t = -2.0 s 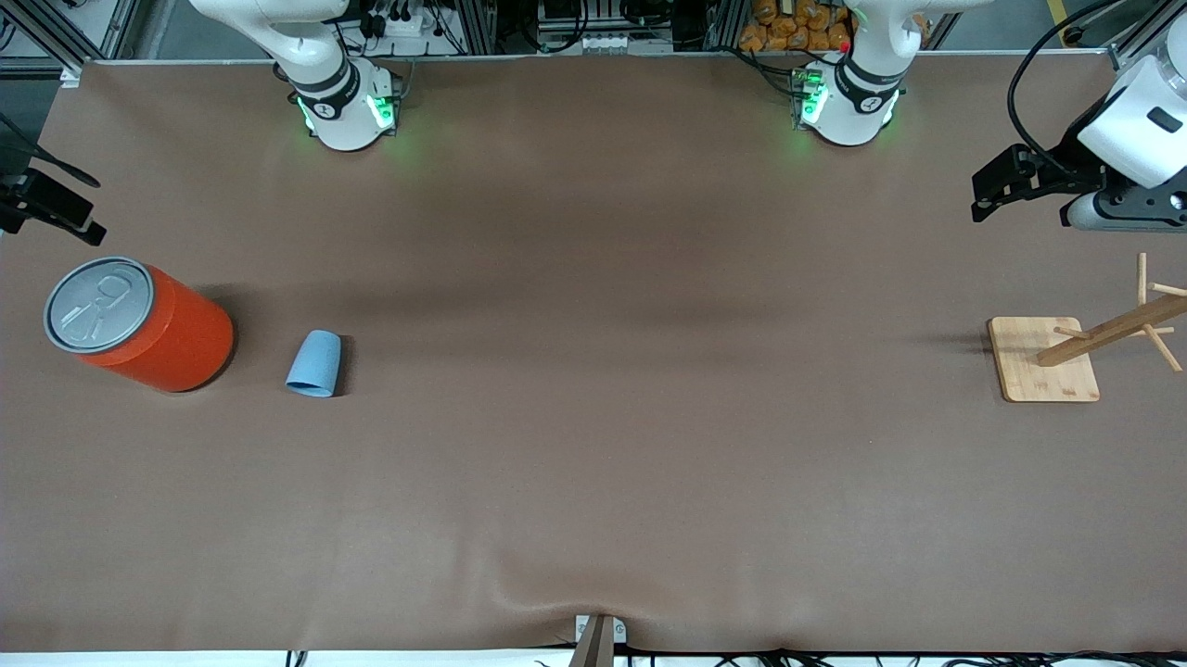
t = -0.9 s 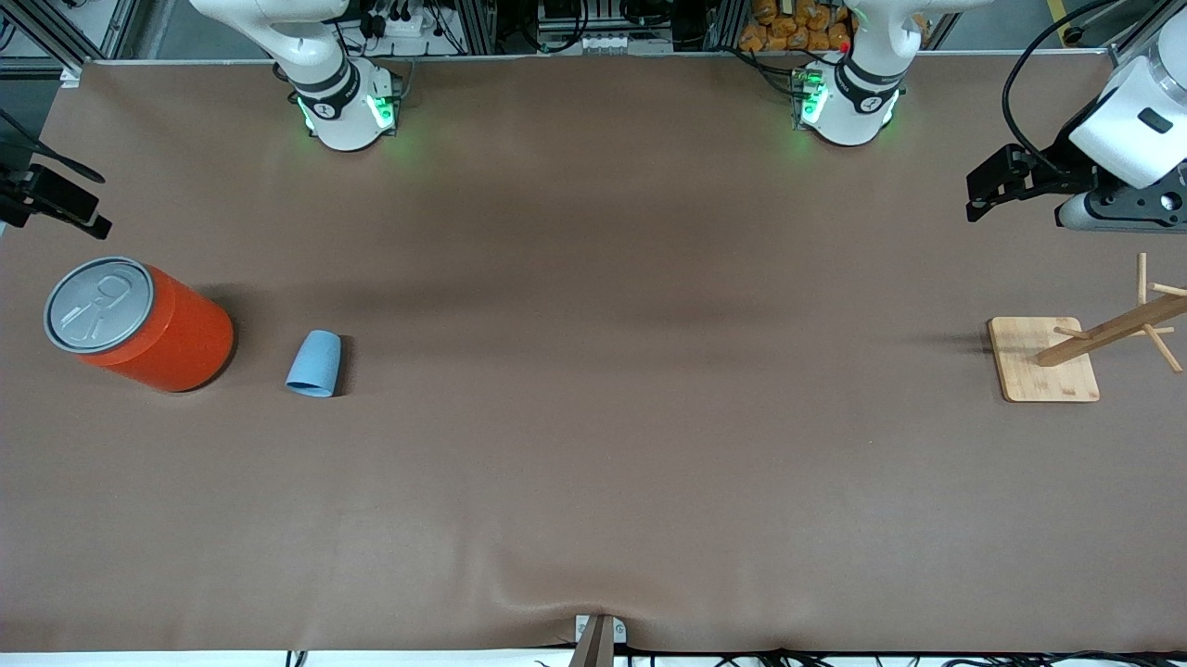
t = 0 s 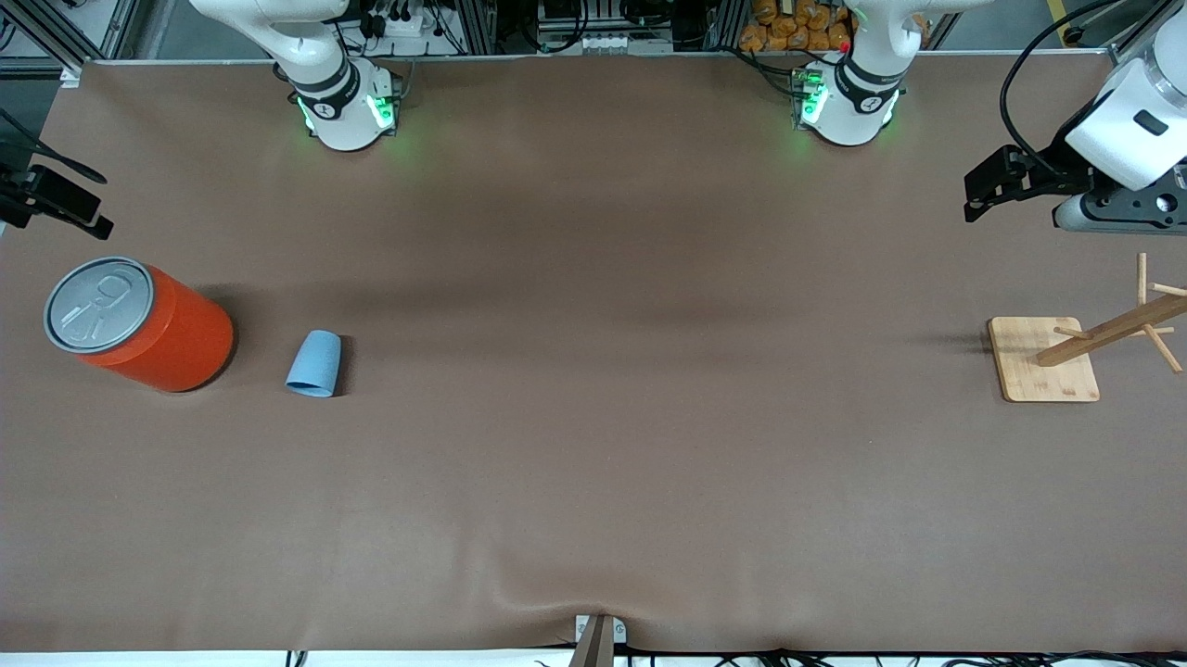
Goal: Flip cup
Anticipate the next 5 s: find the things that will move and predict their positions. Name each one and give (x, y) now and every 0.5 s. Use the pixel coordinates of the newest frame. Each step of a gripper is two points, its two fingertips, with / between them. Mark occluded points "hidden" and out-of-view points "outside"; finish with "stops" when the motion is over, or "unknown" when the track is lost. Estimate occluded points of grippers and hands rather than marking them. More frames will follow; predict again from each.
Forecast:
blue cup: (315, 363) (315, 363) (315, 363) (315, 363) (315, 363) (315, 363) (315, 363) (314, 363) (314, 363) (325, 368) (360, 376)
robot's left gripper: (969, 216)/(1050, 220) (969, 216)/(1050, 220) (969, 216)/(1050, 220) (964, 215)/(1045, 219) (964, 215)/(1045, 219) (963, 220)/(1042, 223) (963, 225)/(1042, 228) (977, 229)/(1056, 229) (979, 230)/(1057, 231) (988, 233)/(1066, 232) (978, 251)/(1054, 251)
robot's right gripper: (31, 221)/(107, 232) (37, 226)/(112, 237) (92, 277)/(160, 288) (135, 315)/(198, 325) (197, 358)/(253, 366) (255, 359)/(306, 364) (272, 365)/(322, 360) (281, 362)/(329, 357) (283, 367)/(327, 363) (292, 370)/(332, 366) (327, 384)/(369, 372)

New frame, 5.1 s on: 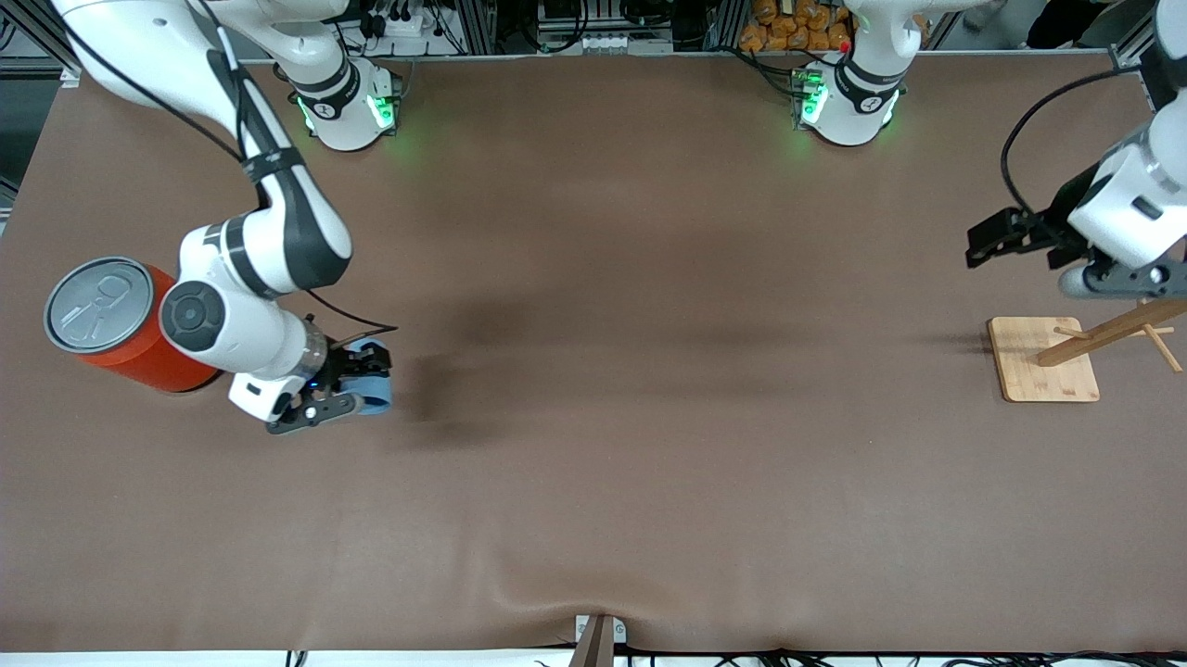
blue cup: (369, 378) (466, 371) (536, 349) (572, 328) (598, 316) stops
robot's left gripper: (970, 263)/(1044, 263) (895, 296)/(953, 299) (865, 332)/(902, 333) (829, 350)/(859, 354) (827, 353)/(858, 357) (825, 352)/(857, 357) (821, 350)/(853, 355) (799, 346)/(832, 352) (777, 340)/(810, 346) (730, 342)/(761, 344) (646, 328)/(678, 326)
robot's right gripper: (341, 386)/(384, 372) (429, 375)/(469, 347) (533, 363)/(550, 324) (580, 345)/(580, 307) (605, 332)/(600, 297) (607, 329)/(602, 295) (609, 335)/(604, 293) (603, 315)/(600, 271) (522, 332)/(533, 282) (362, 396)/(401, 346) (245, 425)/(304, 382)

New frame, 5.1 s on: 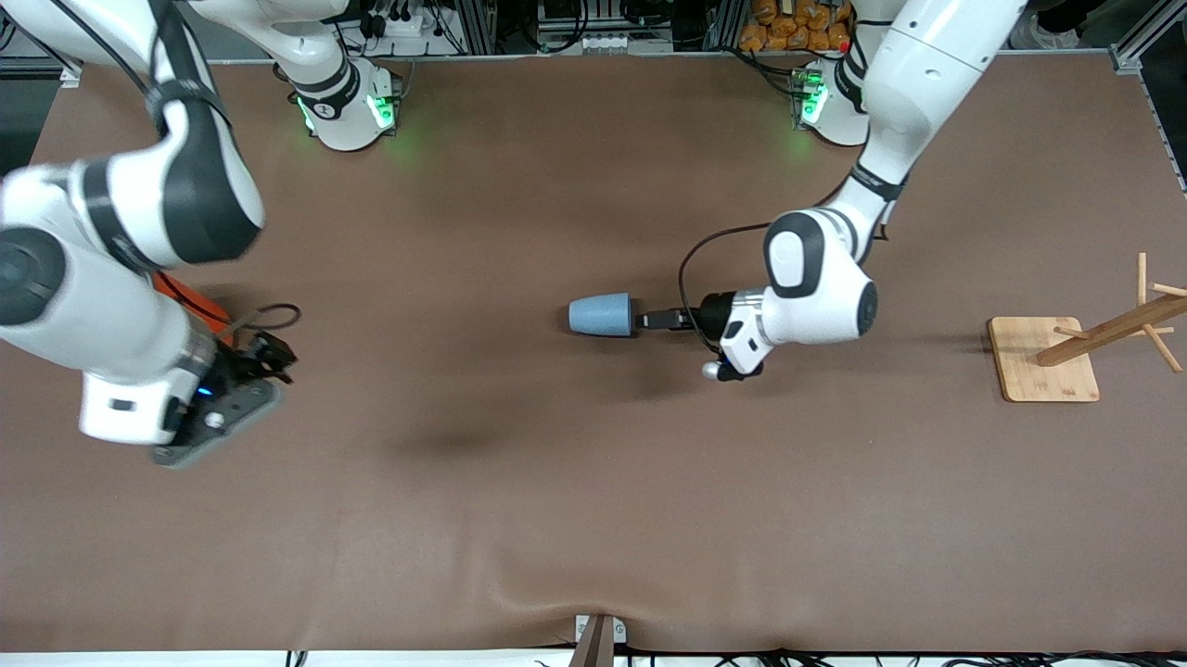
blue cup: (601, 315) (601, 315) (601, 315) (602, 316) (610, 324) (638, 348) (678, 378) (738, 373) (799, 367) hidden hidden
robot's left gripper: (636, 322)/(668, 320) (614, 312)/(648, 309) (607, 314)/(641, 311) (602, 316)/(622, 314) (608, 329)/(613, 329) (627, 350)/(629, 349) (668, 378)/(671, 378) (724, 394)/(727, 394) (785, 370)/(789, 371) (856, 369)/(861, 368) (844, 411)/(848, 410)
robot's right gripper: (219, 419)/(283, 378) (170, 346)/(244, 350) (142, 289)/(206, 313) (90, 263)/(154, 284) (64, 246)/(133, 261) (41, 235)/(113, 252) (25, 227)/(99, 244) (15, 225)/(93, 238) stops

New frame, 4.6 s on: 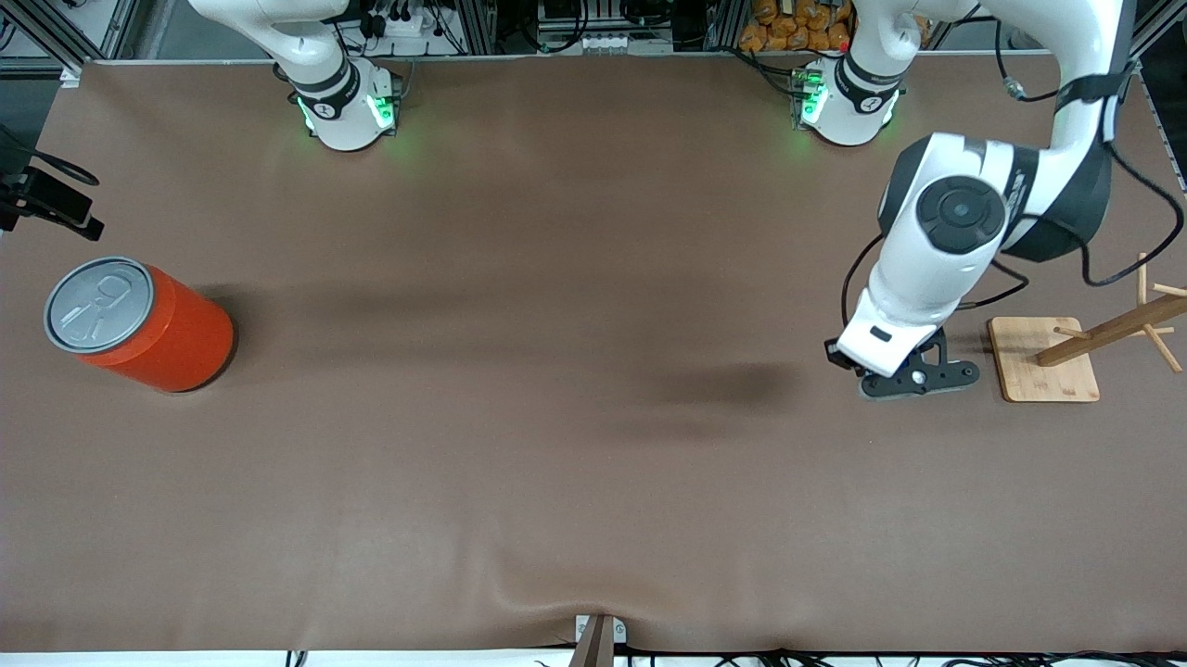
robot's left gripper: (858, 372)/(863, 371) (841, 413)/(845, 412) (850, 422)/(854, 421) (835, 429)/(838, 428) (822, 435)/(840, 427) (826, 447)/(879, 426) (844, 421)/(905, 408) (911, 347)/(981, 343) (988, 205)/(1066, 207) (990, 191)/(1070, 196) (988, 215)/(1069, 215)

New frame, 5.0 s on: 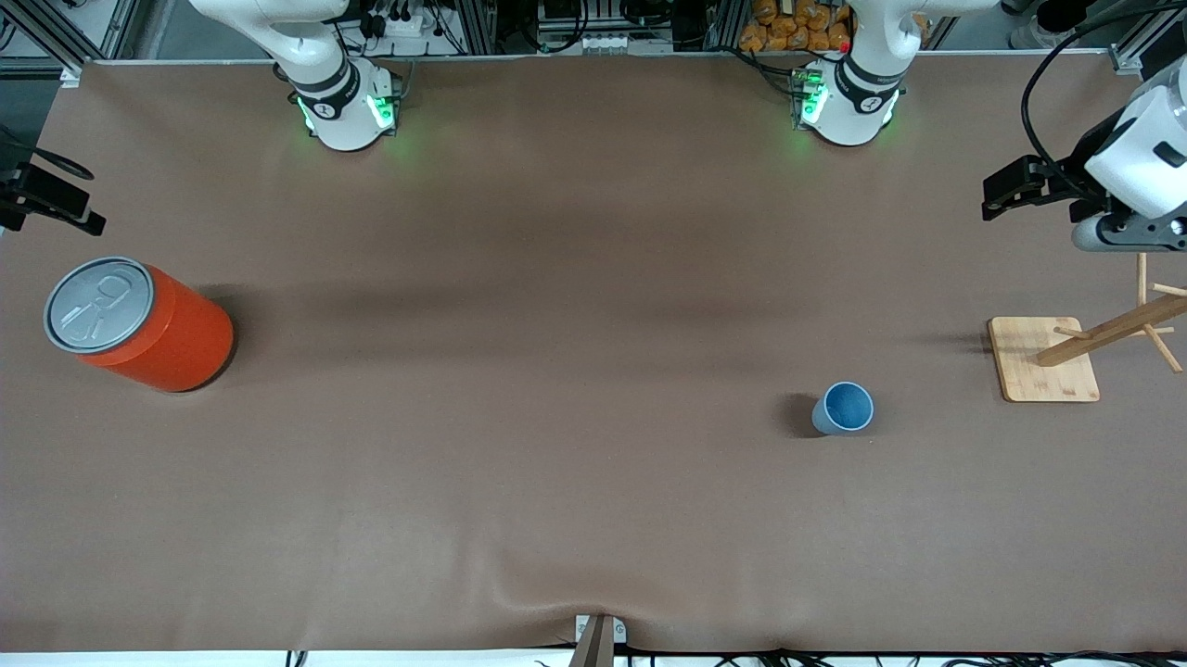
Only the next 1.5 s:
robot's left gripper: (987, 214)/(1067, 215) (986, 230)/(1067, 235) (985, 232)/(1065, 239) (1001, 234)/(1081, 236)

